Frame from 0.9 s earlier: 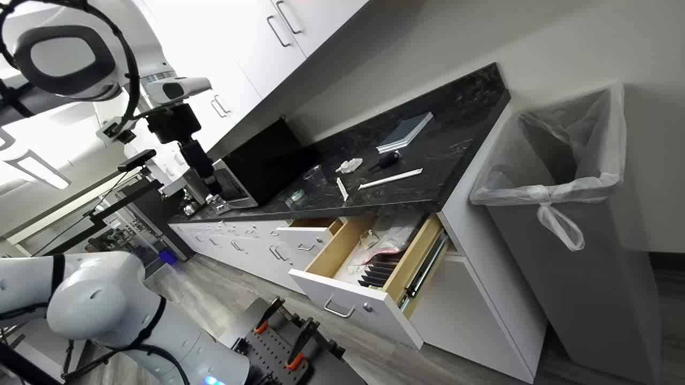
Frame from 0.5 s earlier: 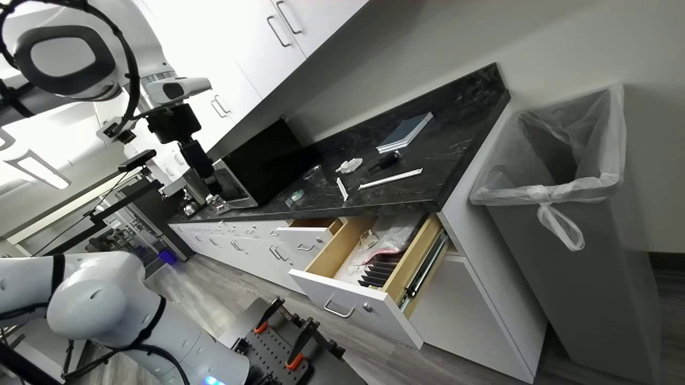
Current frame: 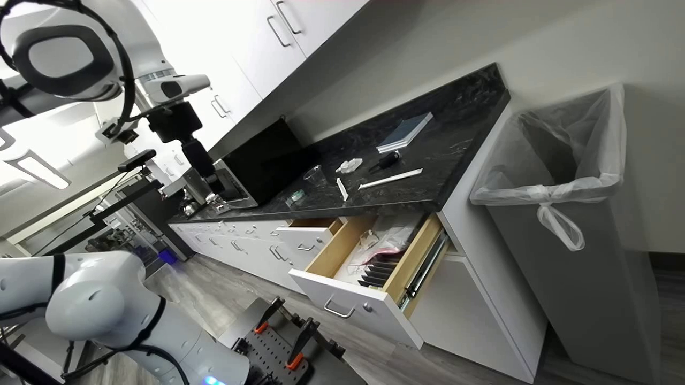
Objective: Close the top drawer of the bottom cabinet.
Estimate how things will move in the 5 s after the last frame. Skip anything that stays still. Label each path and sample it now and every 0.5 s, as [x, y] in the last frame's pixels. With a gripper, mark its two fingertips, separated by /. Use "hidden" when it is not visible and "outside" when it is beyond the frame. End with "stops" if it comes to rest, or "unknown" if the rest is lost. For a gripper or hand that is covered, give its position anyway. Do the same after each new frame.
gripper: [222, 191]/[216, 183] [238, 222]/[244, 201] [261, 268]/[272, 235] [262, 270]/[276, 234] [293, 281]/[308, 242] [316, 287]/[332, 251] [321, 302]/[338, 263] [320, 307]/[341, 270] [326, 324]/[342, 306] [329, 317]/[333, 313] [335, 316]/[335, 316]

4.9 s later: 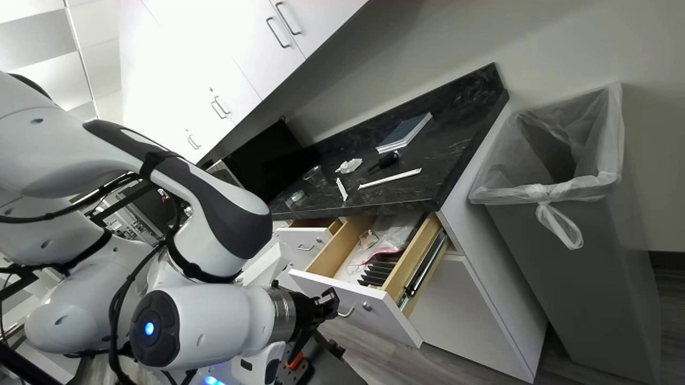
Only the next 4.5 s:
wooden drawer with white front: [372, 272] [372, 272] [376, 268] [380, 265] [384, 261] [393, 250] [401, 239] [406, 233] stops
gripper: [333, 315]/[334, 315] [336, 309]/[336, 309] [338, 307]/[338, 307] [342, 296]/[342, 296] [348, 282]/[348, 282] [367, 260]/[367, 260] [380, 249]/[380, 249] [376, 250]/[376, 250] [353, 245]/[353, 245] unknown

